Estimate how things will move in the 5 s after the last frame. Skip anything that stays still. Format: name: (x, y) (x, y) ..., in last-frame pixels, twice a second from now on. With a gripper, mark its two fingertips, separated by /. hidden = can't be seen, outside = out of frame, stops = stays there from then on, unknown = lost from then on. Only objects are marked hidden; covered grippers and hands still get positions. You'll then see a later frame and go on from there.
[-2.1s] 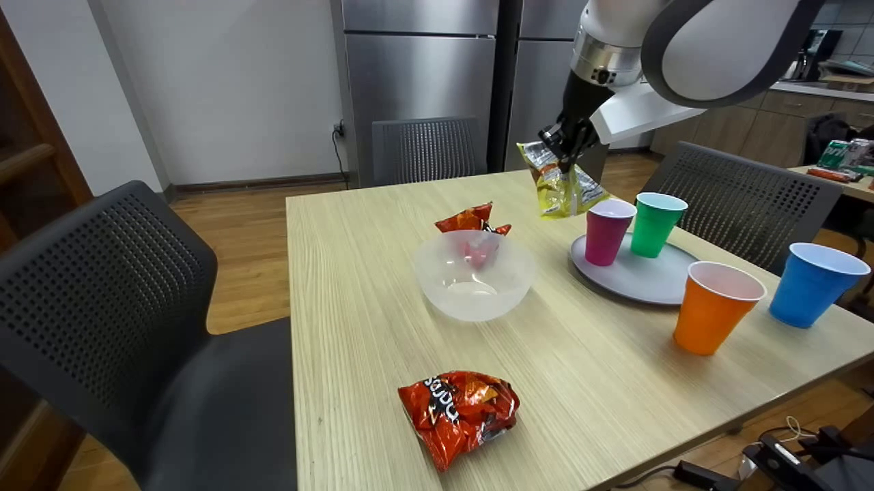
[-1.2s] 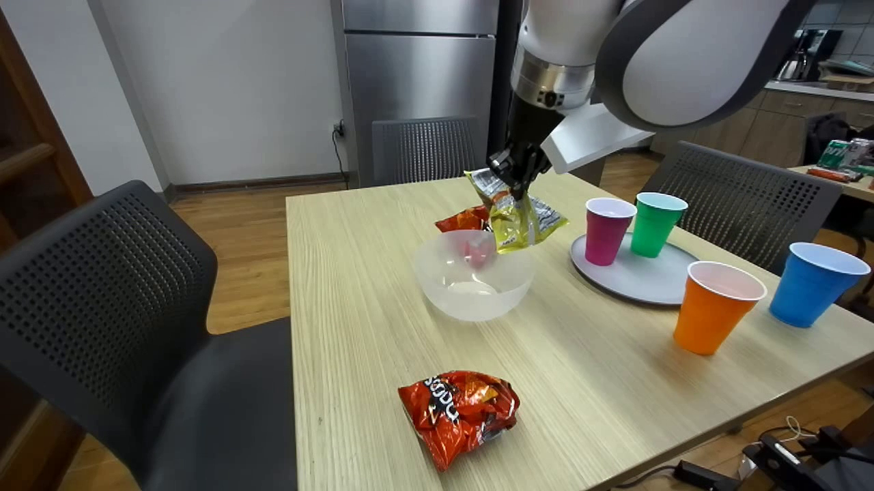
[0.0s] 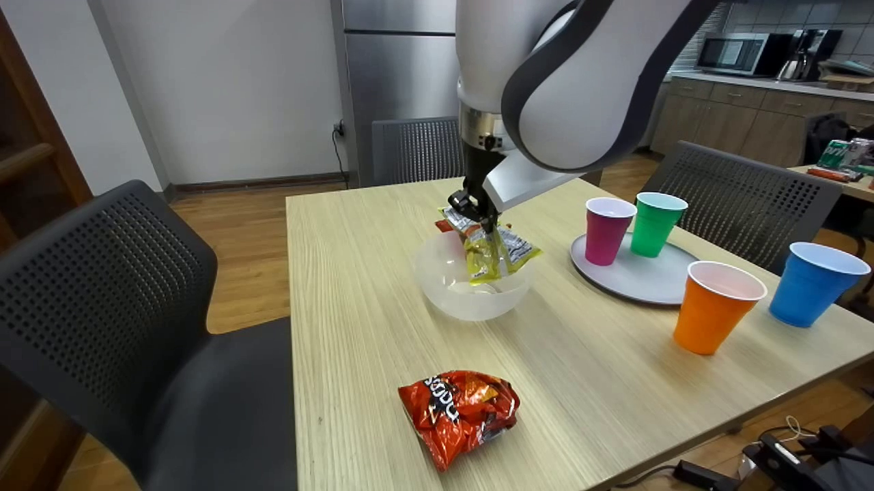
yellow snack bag: (489, 247) (490, 258) (489, 265) stops
gripper: (488, 227)/(487, 227) (488, 239)/(488, 239) (491, 243)/(482, 247) (499, 233)/(468, 252) (503, 223)/(467, 254) (507, 221)/(474, 256) (514, 232)/(488, 274) (520, 249)/(501, 295) (518, 263)/(505, 313) (511, 271)/(506, 327) (503, 286)/(506, 345)

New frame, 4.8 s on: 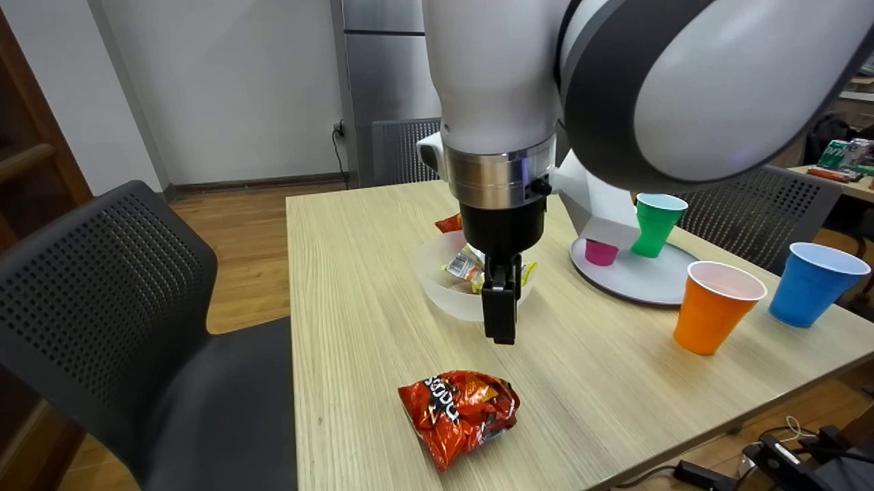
gripper: (505, 280)/(506, 338) (503, 295)/(510, 352) (507, 310)/(519, 367) (507, 311)/(518, 367) (480, 329)/(497, 386) (473, 344)/(494, 399) (457, 337)/(473, 389) (451, 340)/(465, 390) (453, 349)/(464, 387) (457, 366)/(460, 375) (460, 369)/(460, 370)

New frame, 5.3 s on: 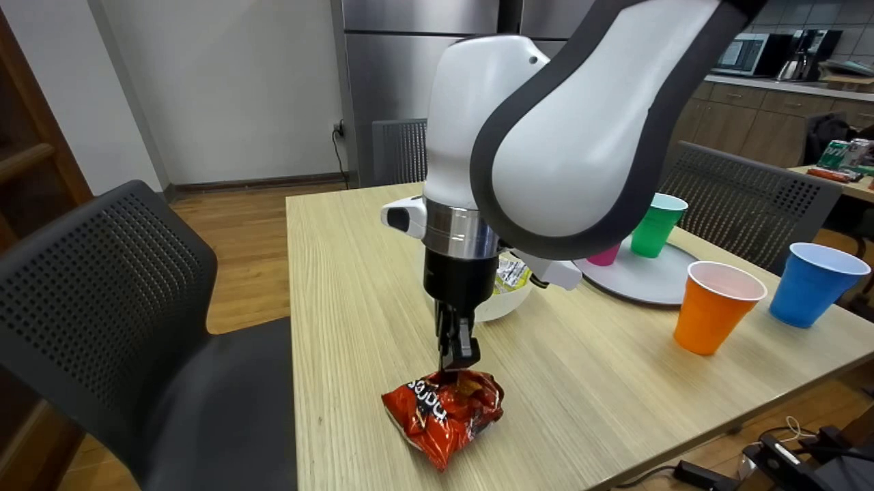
red Doritos bag: (444, 412) (427, 395) (433, 335) (449, 273) (492, 222) (518, 197) (508, 229) (486, 247) (468, 244) (466, 252) (465, 259)
gripper: (446, 379)/(446, 379) (428, 359)/(428, 360) (424, 302)/(424, 303) (455, 244)/(455, 244) (511, 174)/(511, 174) (528, 172)/(528, 173) (518, 205)/(517, 205) (494, 226)/(494, 227) (478, 224)/(477, 225) (473, 229)/(473, 229) (476, 245)/(476, 245)

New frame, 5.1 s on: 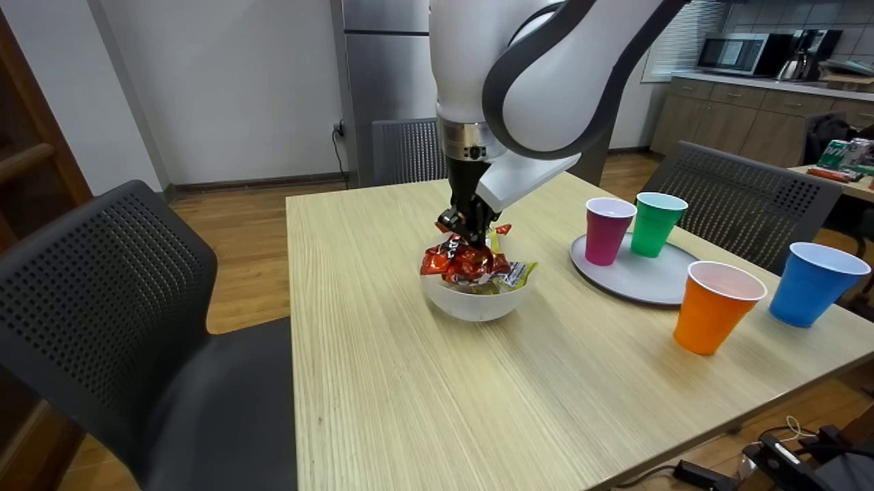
gripper: (476, 246)/(476, 246) (479, 254)/(479, 254) (485, 259)/(485, 259) (486, 263)/(479, 269) (479, 250)/(453, 275) (484, 219)/(448, 251) (504, 197)/(467, 229) (530, 178)/(494, 206) (549, 166)/(516, 191) (549, 166)/(519, 187) (530, 165)/(503, 183)

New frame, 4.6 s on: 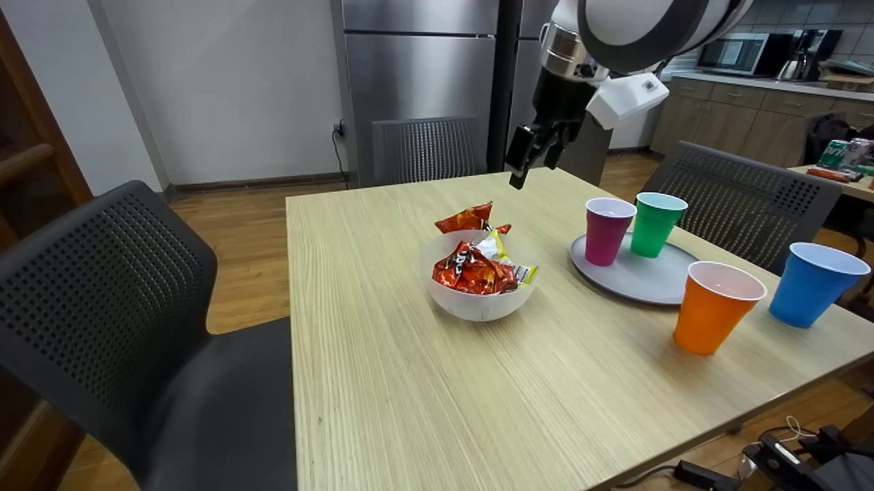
gripper: (545, 166)/(517, 186) (525, 167)/(499, 185) (512, 180)/(488, 197) (505, 193)/(483, 209) (498, 202)/(477, 217) (498, 201)/(477, 217) (497, 202)/(475, 217) (491, 205)/(469, 221) (486, 212)/(465, 227) stops

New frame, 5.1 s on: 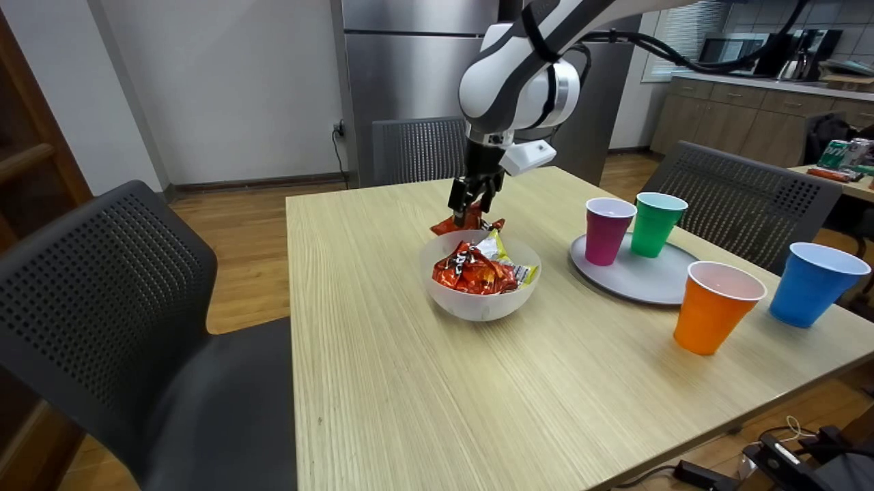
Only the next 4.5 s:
red Doritos bag: (467, 229) (468, 229) (470, 229) (470, 229) (468, 227) (456, 219) (440, 204) (433, 196) (436, 197) (448, 209)
gripper: (481, 212)/(460, 227) (484, 214)/(463, 229) (483, 218)/(466, 230) (477, 225)/(472, 229) (473, 225)/(473, 226) (460, 213)/(460, 213) (442, 196)/(442, 196) (434, 187)/(434, 187) (436, 187)/(436, 187) (447, 199)/(446, 199)

